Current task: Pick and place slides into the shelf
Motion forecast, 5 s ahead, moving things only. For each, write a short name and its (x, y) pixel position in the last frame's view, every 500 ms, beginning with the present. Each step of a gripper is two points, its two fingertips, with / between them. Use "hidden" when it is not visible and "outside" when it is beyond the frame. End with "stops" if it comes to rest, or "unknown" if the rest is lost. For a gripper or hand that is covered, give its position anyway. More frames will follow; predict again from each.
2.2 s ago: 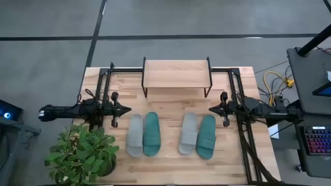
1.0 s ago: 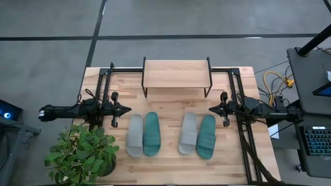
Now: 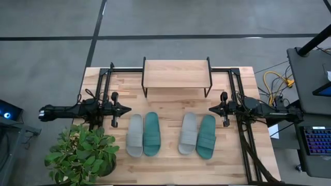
robot's left gripper: (131, 110)/(131, 110) (131, 110)/(131, 110) (131, 110)/(131, 110) (131, 110)/(131, 110) (131, 110)/(131, 110) (131, 110)/(131, 110) (131, 110)/(131, 110) (131, 110)/(131, 110) (131, 110)/(131, 110) (131, 110)/(131, 110) (126, 103)/(126, 104)
robot's right gripper: (209, 109)/(209, 109) (209, 109)/(209, 109) (209, 109)/(209, 109) (209, 109)/(209, 109) (209, 109)/(209, 109) (209, 109)/(209, 109) (209, 109)/(209, 109) (209, 109)/(209, 109) (209, 109)/(209, 109) (209, 109)/(209, 109) (217, 104)/(217, 103)

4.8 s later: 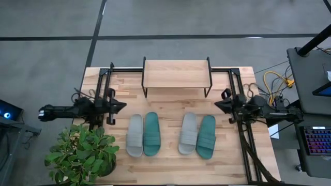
robot's left gripper: (127, 105)/(127, 105) (129, 101)/(129, 107) (133, 99)/(132, 108) (132, 99)/(131, 108) (132, 99)/(132, 108) (133, 99)/(133, 108) (137, 101)/(137, 110) stops
robot's right gripper: (215, 103)/(215, 103) (213, 107)/(213, 105) (201, 111)/(199, 105) (200, 120)/(199, 115) (205, 136)/(204, 130) (207, 151)/(206, 144) (209, 148)/(211, 143) (207, 149)/(209, 145) (206, 150)/(206, 146) (206, 148)/(206, 145) (207, 146)/(207, 143)

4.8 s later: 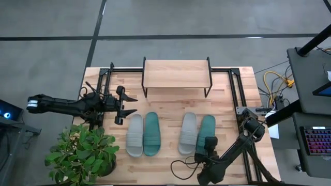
teal slide sandal: (206, 137) (206, 135) (206, 132) stops
robot's right gripper: (206, 147)/(207, 144) (206, 145)/(206, 142) (207, 141)/(207, 140) (207, 140)/(207, 140) (208, 140)/(208, 139) (209, 143)/(210, 138) (209, 139)/(210, 134) (208, 136)/(210, 132) (210, 135)/(210, 134) stops

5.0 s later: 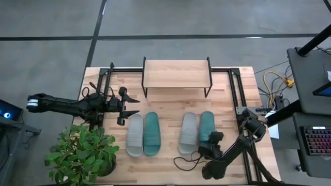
teal slide sandal: (207, 132) (206, 131) (201, 129) (195, 126) (190, 124) (188, 120) (186, 115) (184, 108) (184, 98) (179, 96) (172, 96)
robot's left gripper: (140, 102)/(139, 110) (140, 102)/(139, 110) (140, 102)/(139, 110) (140, 102)/(140, 110) (140, 102)/(140, 110) (140, 102)/(139, 110) (141, 102)/(141, 111) (143, 102)/(142, 111) (141, 101)/(141, 109) (133, 96)/(132, 105) (131, 95)/(130, 104)
robot's right gripper: (209, 136)/(209, 136) (208, 136)/(208, 136) (205, 132)/(205, 132) (200, 128)/(200, 128) (197, 127)/(197, 127) (193, 119)/(193, 119) (191, 117)/(192, 117) (191, 113)/(191, 113) (189, 103)/(189, 103) (188, 99)/(188, 99) (180, 101)/(180, 101)

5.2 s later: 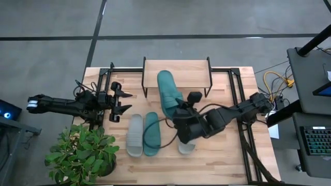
teal slide sandal: (170, 96) (167, 89) (162, 83) (158, 74) (158, 69) (156, 66) (153, 66) (153, 68) (153, 69) stops
robot's left gripper: (130, 95)/(130, 104) (127, 96)/(126, 106) (121, 96)/(121, 105) (118, 95)/(117, 105) stops
robot's right gripper: (176, 98)/(176, 98) (174, 90)/(174, 90) (167, 85)/(167, 85) (163, 75)/(163, 75) (163, 70)/(163, 70) (160, 70)/(160, 70) (156, 70)/(156, 70) (158, 74)/(158, 74) stops

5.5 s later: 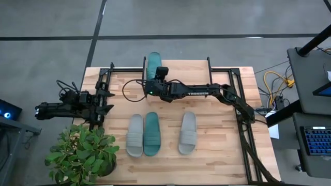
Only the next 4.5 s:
robot's right gripper: (156, 74)/(156, 74) (156, 74)/(156, 74) (156, 74)/(156, 74) (155, 75)/(155, 75) (155, 74)/(155, 74) (154, 75)/(154, 75) (154, 75)/(154, 74) (154, 78)/(154, 75) (153, 79)/(154, 75) (150, 81)/(151, 78)

